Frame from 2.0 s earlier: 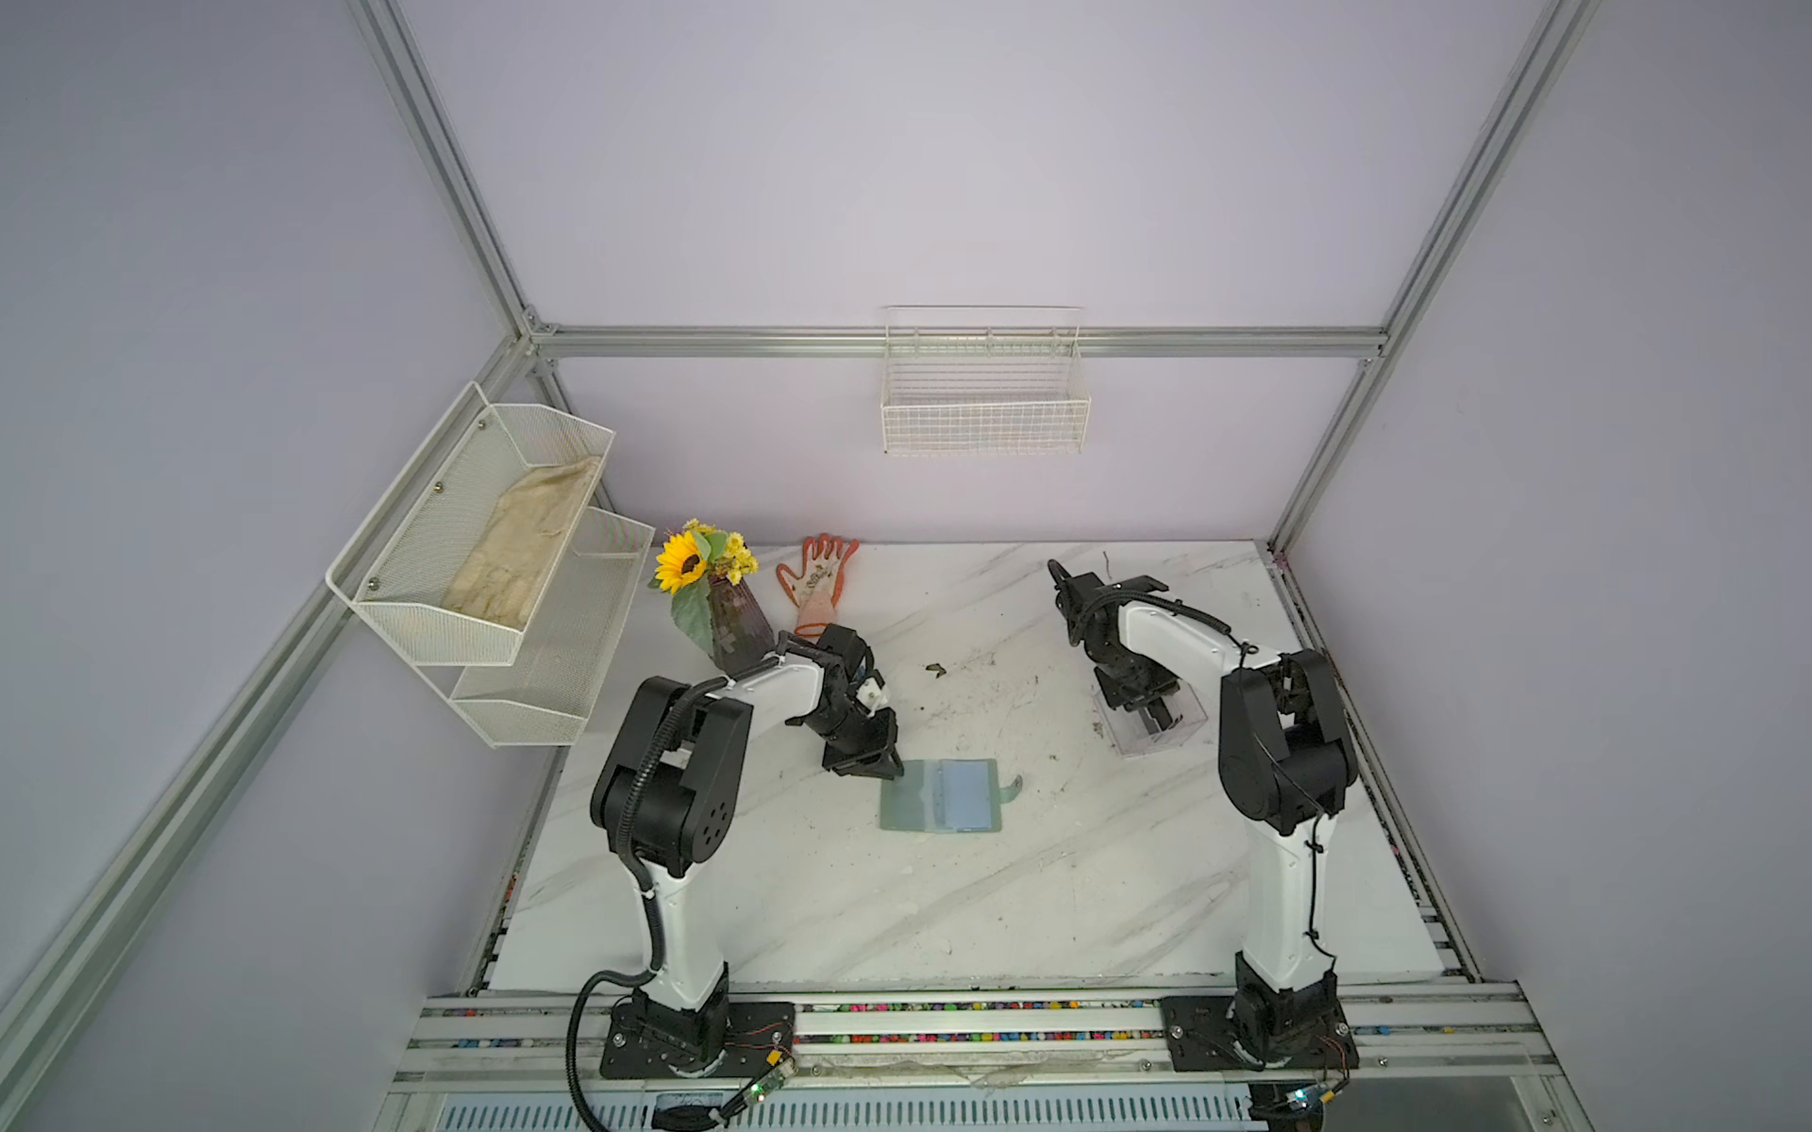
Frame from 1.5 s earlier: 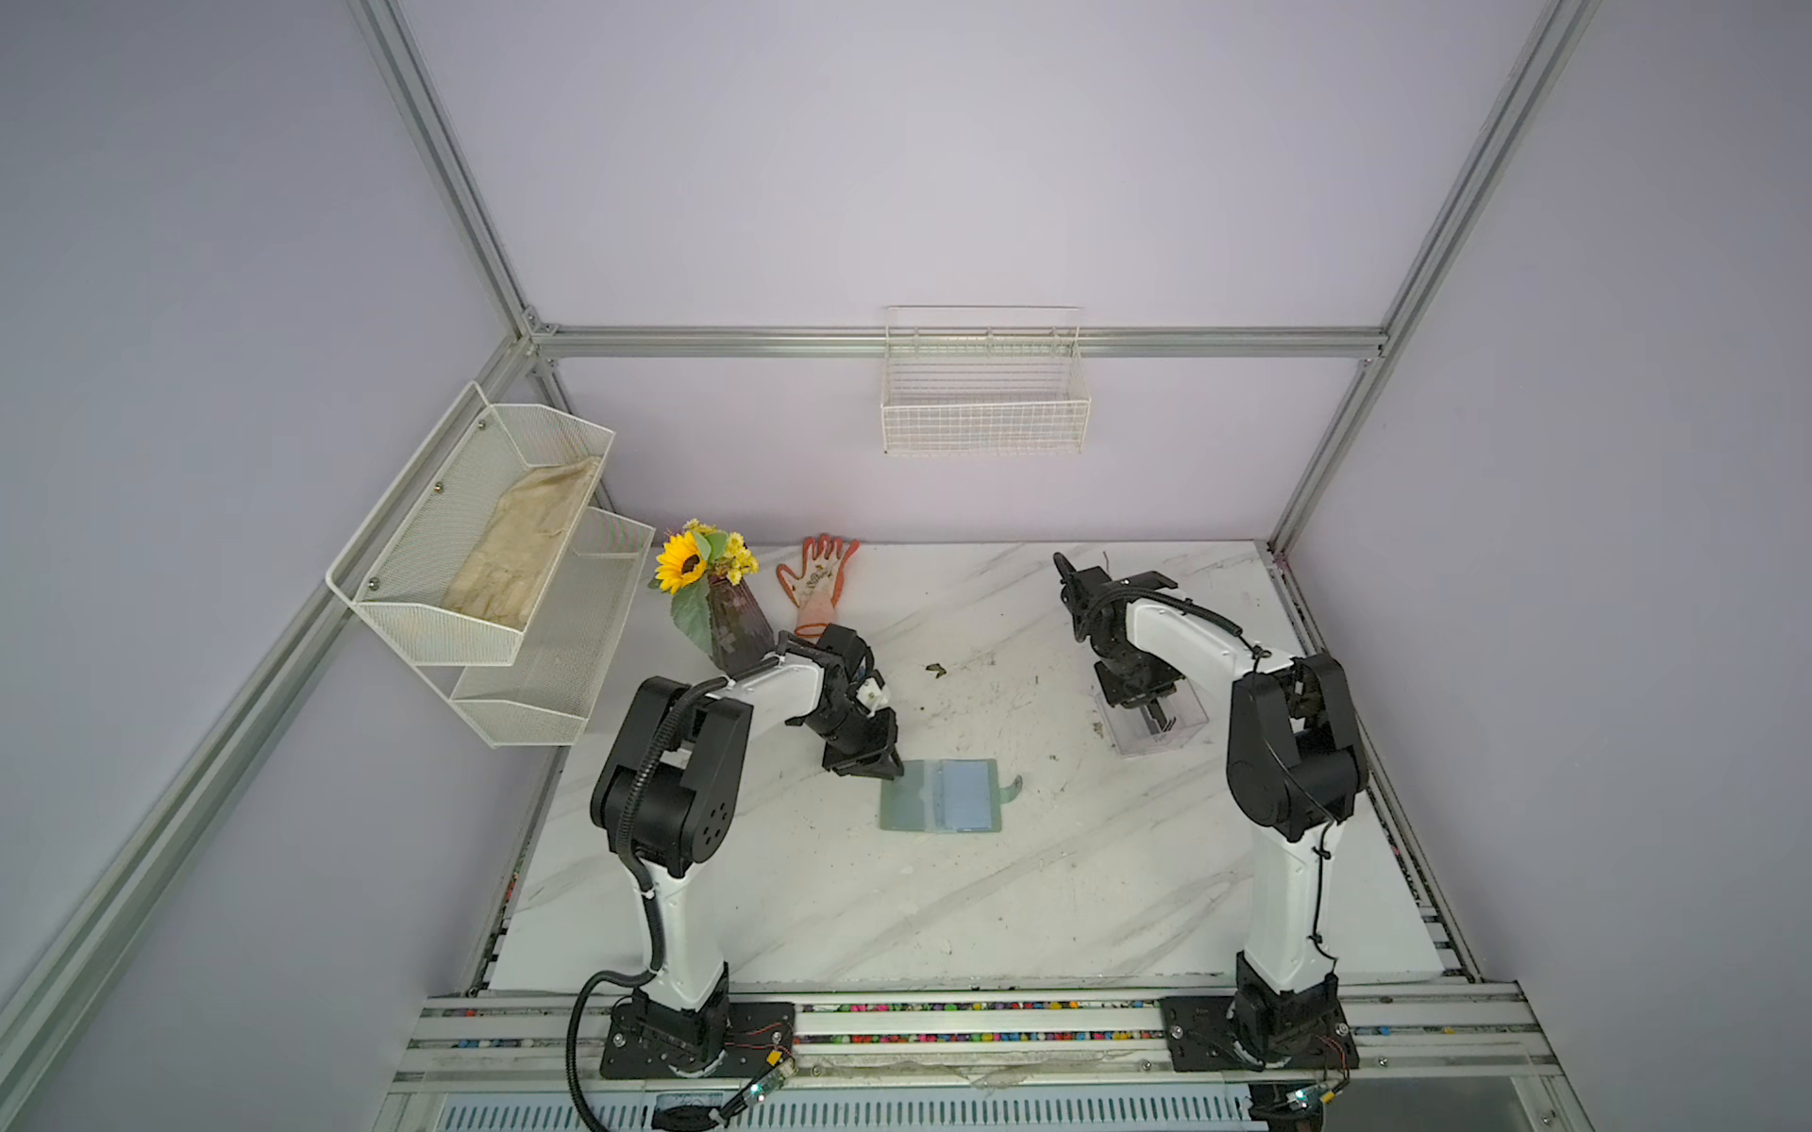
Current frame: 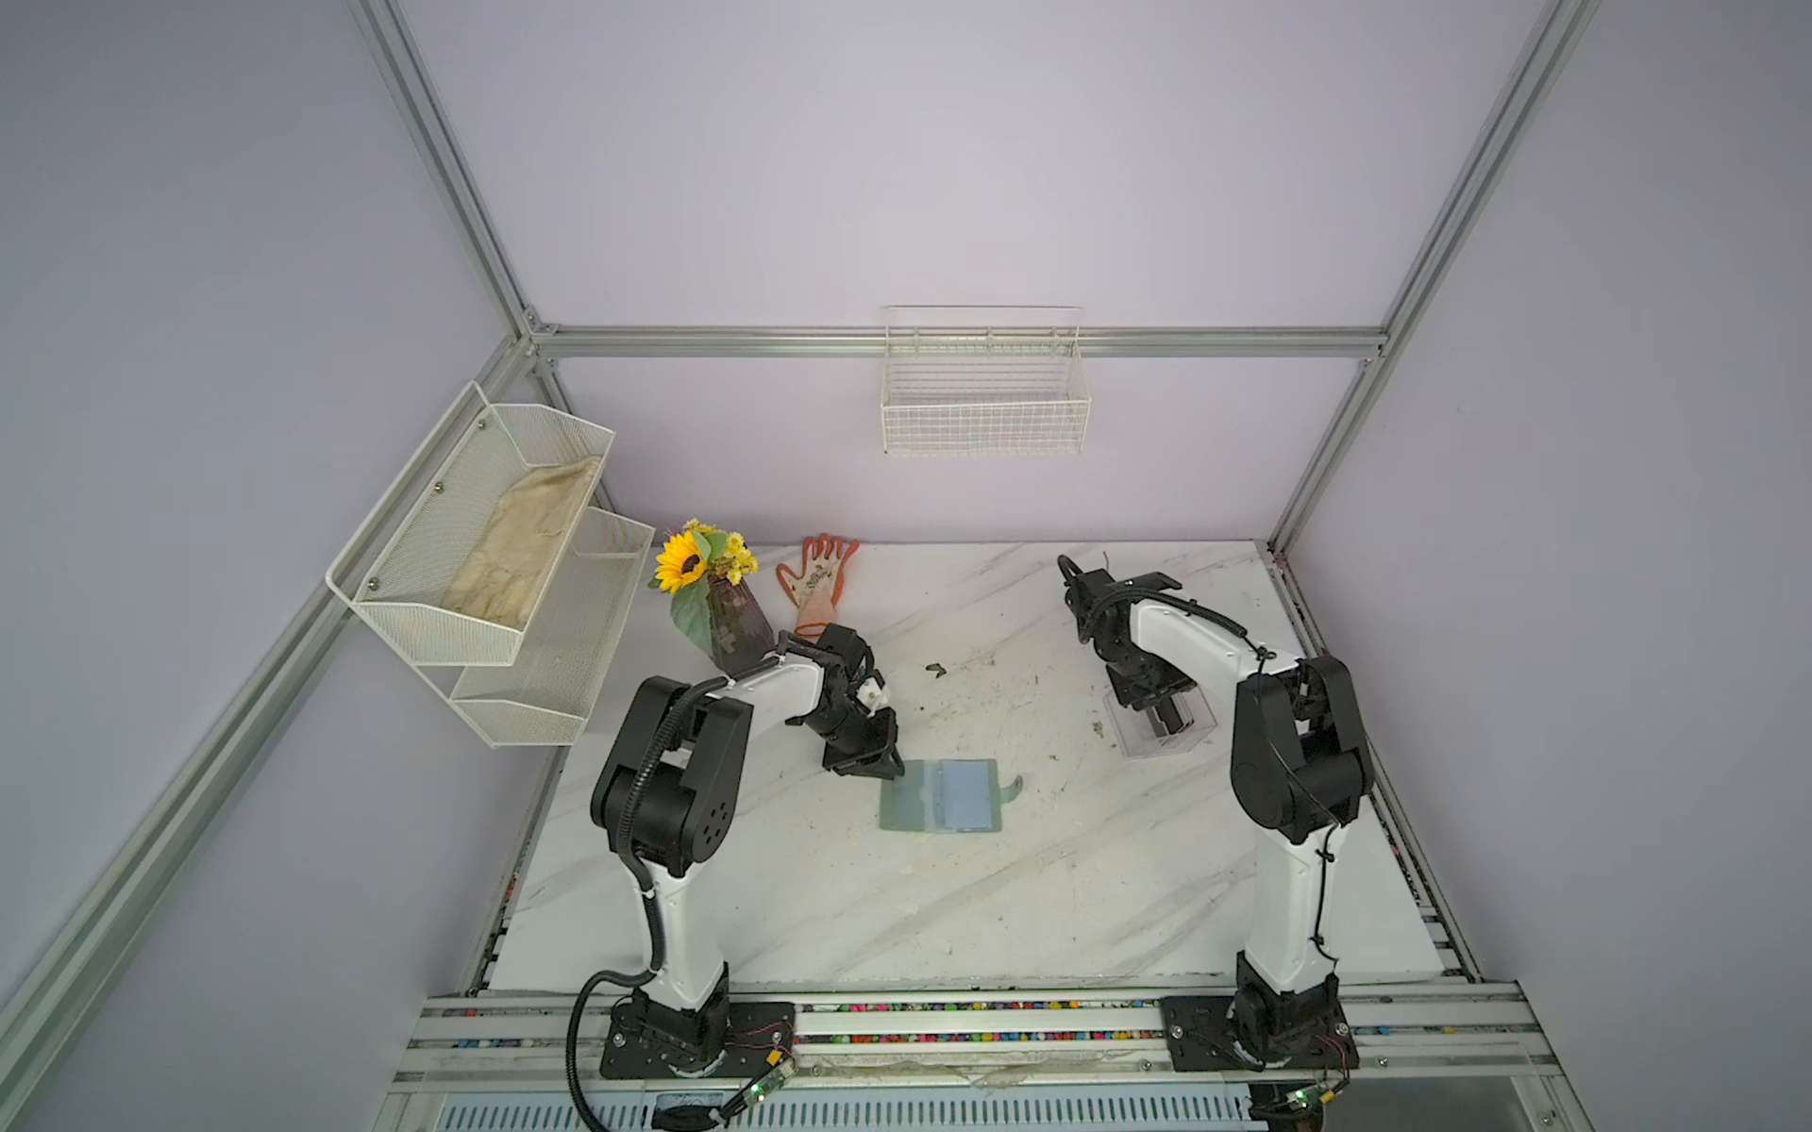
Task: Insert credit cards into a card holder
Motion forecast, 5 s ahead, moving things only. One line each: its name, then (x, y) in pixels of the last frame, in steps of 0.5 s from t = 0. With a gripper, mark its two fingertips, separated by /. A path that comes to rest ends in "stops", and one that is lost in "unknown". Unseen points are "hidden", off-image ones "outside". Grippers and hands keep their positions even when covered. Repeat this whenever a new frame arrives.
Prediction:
robot's right gripper: (1161, 698)/(1188, 687) (1168, 707)/(1177, 703) (1166, 705)/(1168, 704) (1151, 713)/(1183, 702) (1166, 709)/(1198, 699) (1181, 709)/(1192, 705) (1179, 708)/(1179, 708) (1152, 711)/(1152, 711) (1152, 703)/(1152, 703) (1144, 693)/(1169, 687) (1148, 706)/(1164, 702)

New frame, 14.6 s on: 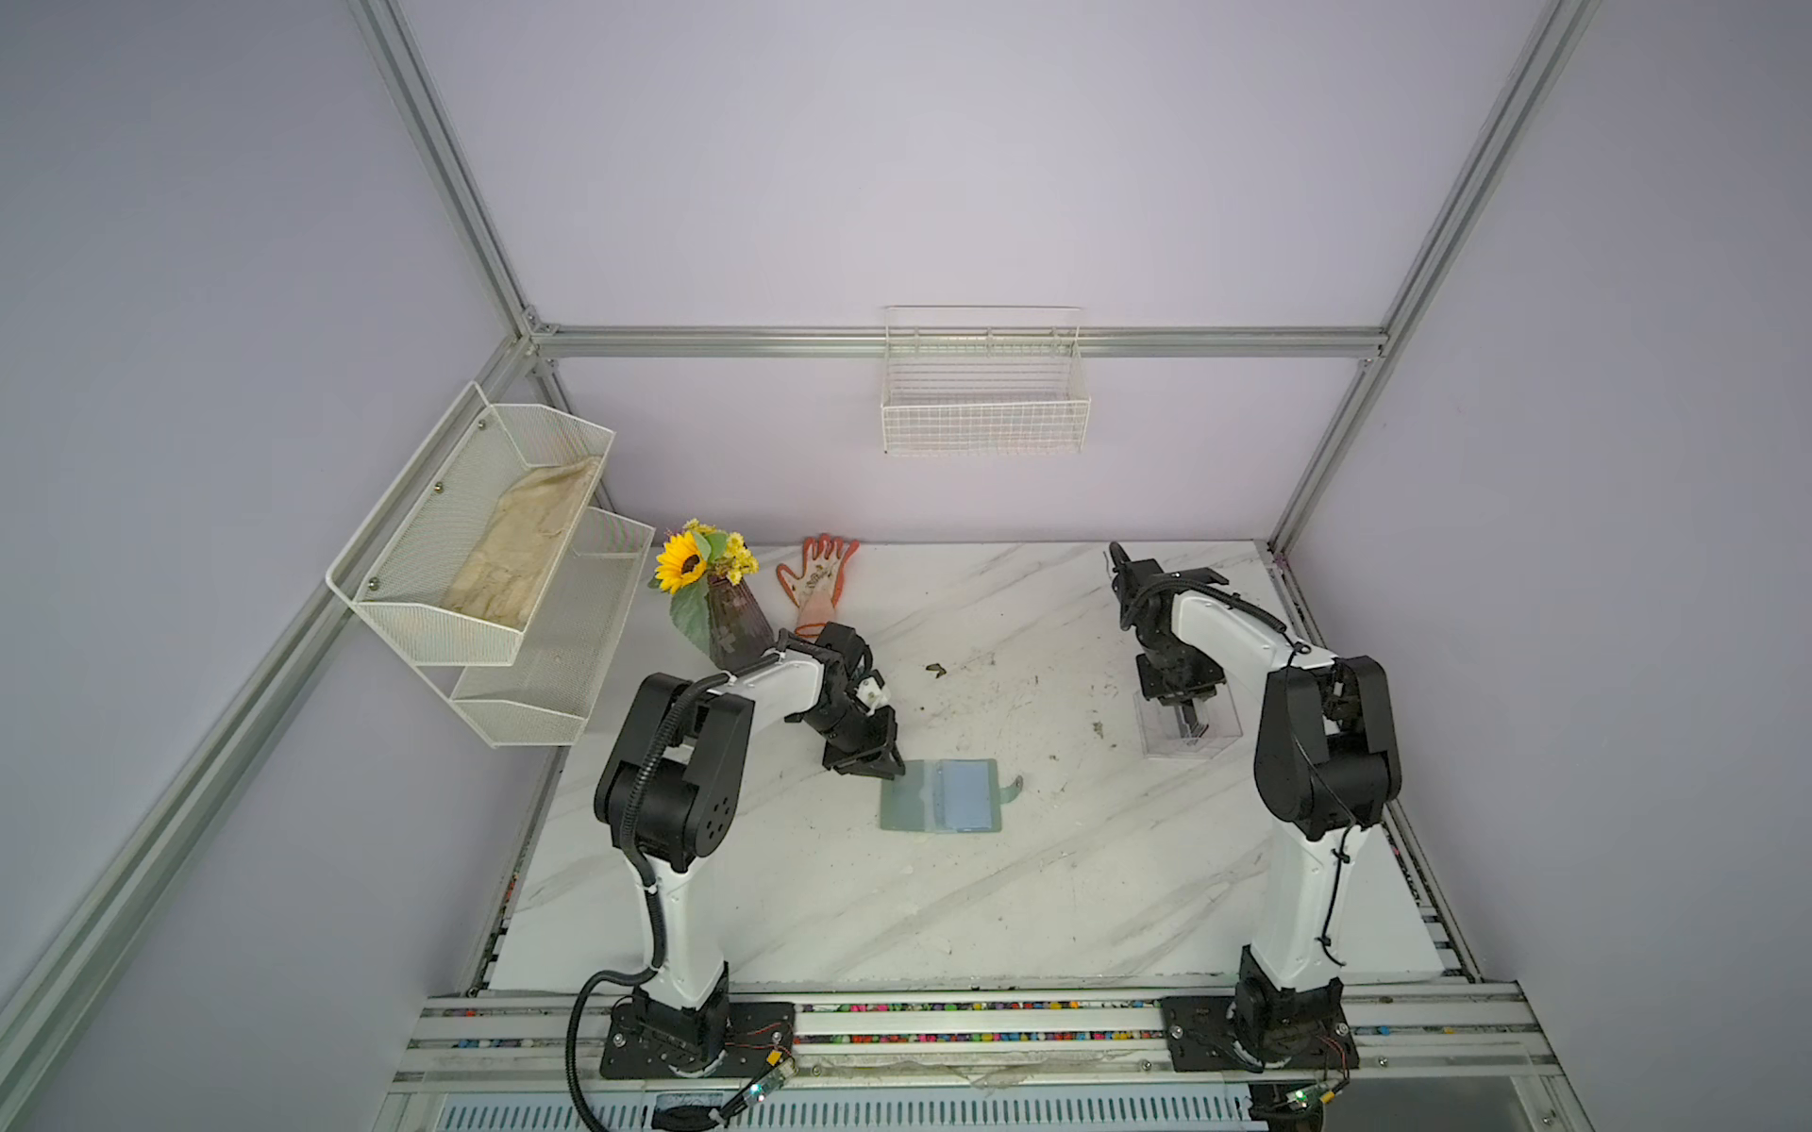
robot's right gripper: (1186, 699)/(1203, 696) (1193, 698)/(1215, 692) (1196, 699)/(1209, 696) (1196, 702)/(1216, 697) (1199, 705)/(1223, 698) (1203, 705)/(1221, 699) (1205, 703)/(1223, 698) (1204, 706)/(1241, 693) (1207, 703)/(1222, 698) stops

